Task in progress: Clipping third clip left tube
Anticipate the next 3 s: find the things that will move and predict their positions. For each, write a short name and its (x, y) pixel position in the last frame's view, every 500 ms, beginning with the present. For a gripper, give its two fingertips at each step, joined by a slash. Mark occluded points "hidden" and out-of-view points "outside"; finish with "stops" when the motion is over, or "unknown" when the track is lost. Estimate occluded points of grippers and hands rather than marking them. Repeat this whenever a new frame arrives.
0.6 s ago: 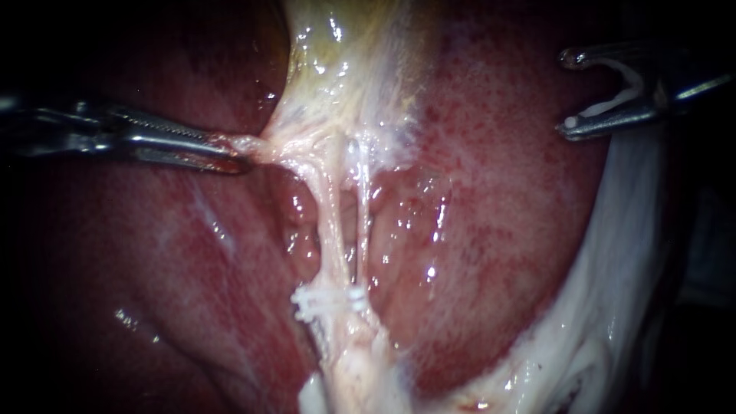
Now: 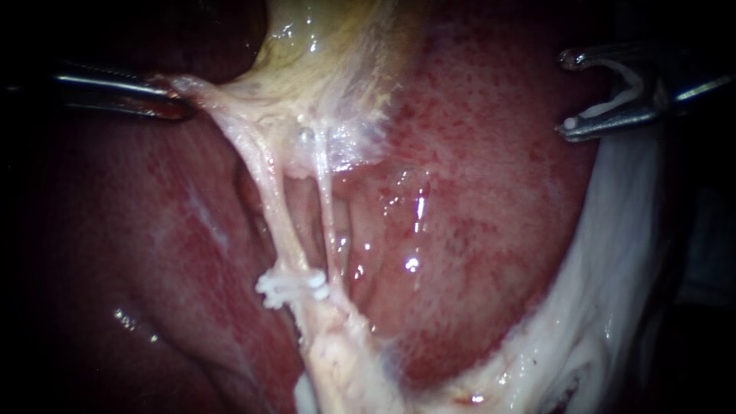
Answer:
white surgical clip: (607, 92) (516, 146) (426, 200) (350, 242) (331, 244) (301, 244) (284, 237)
right gripper: (562, 58)/(561, 132) (476, 114)/(470, 184) (389, 170)/(379, 236) (317, 215)/(304, 276) (299, 217)/(285, 279) (267, 218)/(252, 279) (246, 212)/(236, 268)

